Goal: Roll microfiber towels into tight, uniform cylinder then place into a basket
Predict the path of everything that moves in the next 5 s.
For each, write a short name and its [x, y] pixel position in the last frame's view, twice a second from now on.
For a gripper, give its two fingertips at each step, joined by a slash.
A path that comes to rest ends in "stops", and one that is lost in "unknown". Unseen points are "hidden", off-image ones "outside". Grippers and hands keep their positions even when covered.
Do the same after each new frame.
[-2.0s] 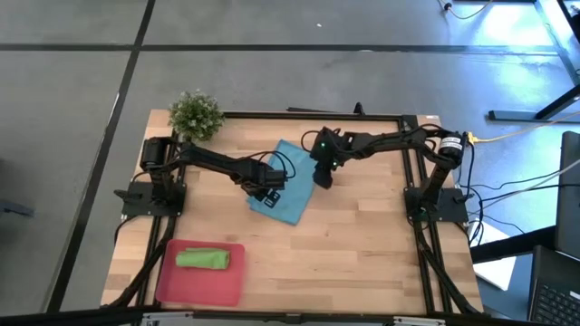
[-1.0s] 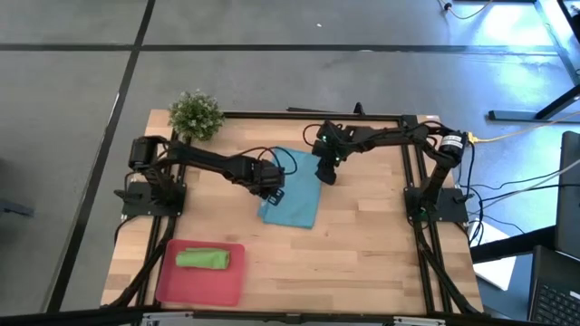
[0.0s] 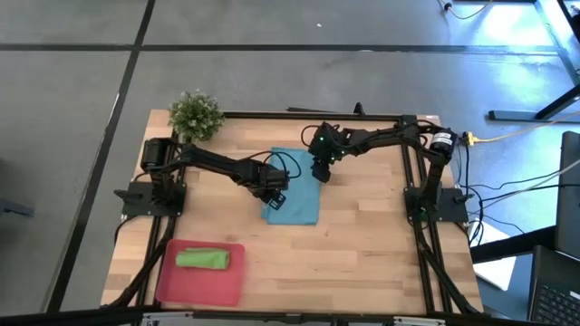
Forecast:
blue microfiber towel: [293, 186] [295, 186] [295, 186] [295, 186] [295, 186] [293, 185] [292, 184] [290, 173] [293, 164] stops
robot's left gripper: [265, 197]/[269, 200] [264, 189]/[268, 192] [265, 184]/[269, 186] [263, 182]/[267, 185] [262, 184]/[266, 188] [262, 186]/[267, 189] [262, 187]/[266, 190] [262, 190]/[266, 193] stops
robot's right gripper: [313, 169]/[315, 160] [313, 162]/[314, 152] [329, 201]/[323, 192] [321, 219]/[314, 210] [321, 224]/[315, 216] [318, 221]/[315, 217] [302, 206]/[301, 206] [297, 167]/[297, 167] [308, 145]/[308, 145] [312, 143]/[312, 142] [314, 138]/[319, 130]

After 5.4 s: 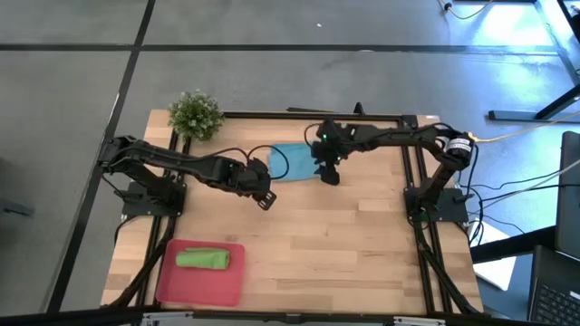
blue microfiber towel: [295, 161] [295, 161] [299, 164] [302, 169] [305, 173] [305, 174] [305, 172] [303, 171] [301, 172] stops
robot's left gripper: [262, 187]/[266, 190] [279, 171]/[282, 174] [275, 168]/[278, 171] [272, 155]/[275, 158] [279, 162]/[283, 165] [282, 176]/[285, 179] [280, 168]/[283, 171] [284, 159]/[286, 162] [286, 156]/[287, 160] [288, 176]/[289, 181] [289, 188]/[289, 193]
robot's right gripper: [314, 173]/[314, 163] [319, 175]/[319, 166] [319, 187]/[320, 179] [316, 200]/[315, 193] [316, 173]/[317, 166] [331, 168]/[334, 161] [331, 176]/[334, 170] [327, 188]/[329, 182] [321, 190]/[322, 183] [325, 188]/[326, 181] [327, 190]/[327, 182]

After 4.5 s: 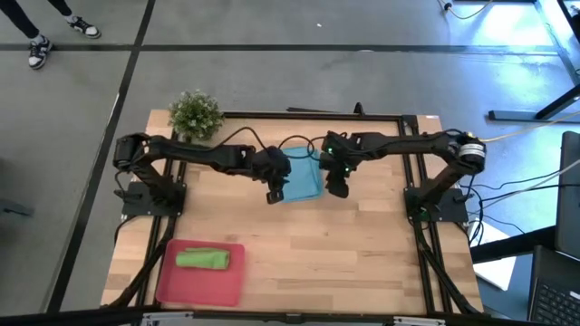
robot's left gripper: [288, 176]/[289, 181] [289, 188]/[289, 193] [288, 183]/[289, 189] [287, 190]/[287, 197] [286, 192]/[287, 200] [286, 197]/[286, 205] [282, 199]/[283, 207] [282, 198]/[283, 205] [284, 198]/[284, 206] [289, 209]/[289, 217] [294, 204]/[294, 212]
robot's right gripper: [325, 188]/[326, 181] [327, 190]/[327, 182] [327, 193]/[327, 186] [323, 200]/[319, 189] [321, 202]/[315, 191] [319, 199]/[315, 191] [316, 195]/[315, 195] [318, 199]/[318, 199] [319, 188]/[319, 188] stops

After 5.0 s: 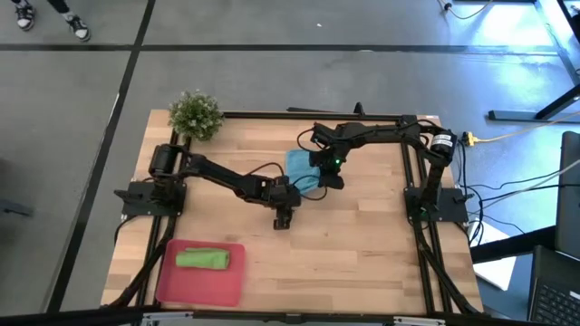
blue microfiber towel: [304, 172] [306, 168] [310, 168] stops
robot's left gripper: [294, 204]/[294, 212] [295, 190]/[295, 197] [296, 176]/[297, 184] [300, 171]/[301, 178] [301, 177]/[301, 185] [298, 181]/[298, 189] stops
robot's right gripper: [319, 187]/[319, 186] [319, 187]/[319, 186] [319, 187]/[319, 187] [318, 190]/[318, 190] [318, 190]/[318, 190] [326, 185]/[326, 184] [328, 181]/[328, 181] [326, 183]/[328, 179] [323, 169]/[326, 163] [316, 184]/[316, 177] [318, 191]/[317, 184]

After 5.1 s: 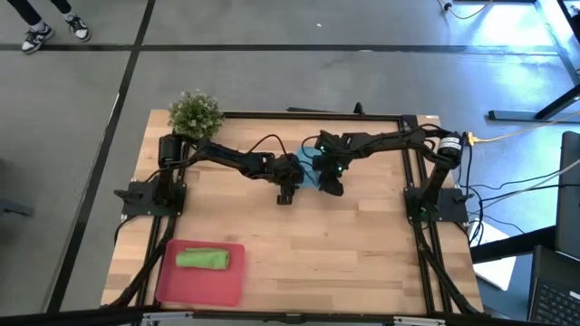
blue microfiber towel: [314, 167] [314, 167] [312, 172] [311, 179] [311, 185] [311, 188] [311, 188] [312, 188] [312, 187] [311, 186] [309, 184]
robot's left gripper: [297, 182]/[297, 189] [297, 182]/[297, 189] [295, 187]/[295, 194] [293, 202]/[293, 209] [292, 206]/[292, 213] stops
robot's right gripper: [319, 191]/[318, 183] [323, 189]/[322, 182] [324, 194]/[323, 187] [326, 206]/[324, 199] [329, 207]/[327, 199] [328, 207]/[325, 198] [329, 205]/[328, 199] [327, 207]/[327, 206] [327, 204]/[327, 204] [326, 193]/[326, 193] [325, 183]/[325, 183]

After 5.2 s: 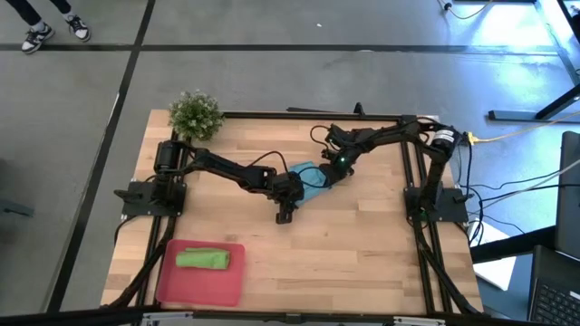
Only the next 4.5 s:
blue microfiber towel: [308, 183] [307, 180] [307, 176] [307, 175] [306, 172] [306, 171] [306, 176] [306, 182] [305, 188] [304, 188]
robot's left gripper: [295, 206]/[295, 211] [295, 200]/[295, 201] [293, 184]/[293, 184] [290, 183]/[290, 183] [289, 183]/[289, 183] [288, 184]/[288, 184] [288, 187]/[288, 187] [286, 199]/[286, 199] stops
robot's right gripper: [325, 186]/[325, 186] [325, 186]/[325, 186] [324, 187]/[325, 187] [323, 187]/[323, 187] [317, 181]/[320, 179] [323, 164]/[326, 162] [331, 189]/[330, 182] [328, 208]/[325, 201] [321, 204]/[319, 196] [319, 203]/[318, 196]

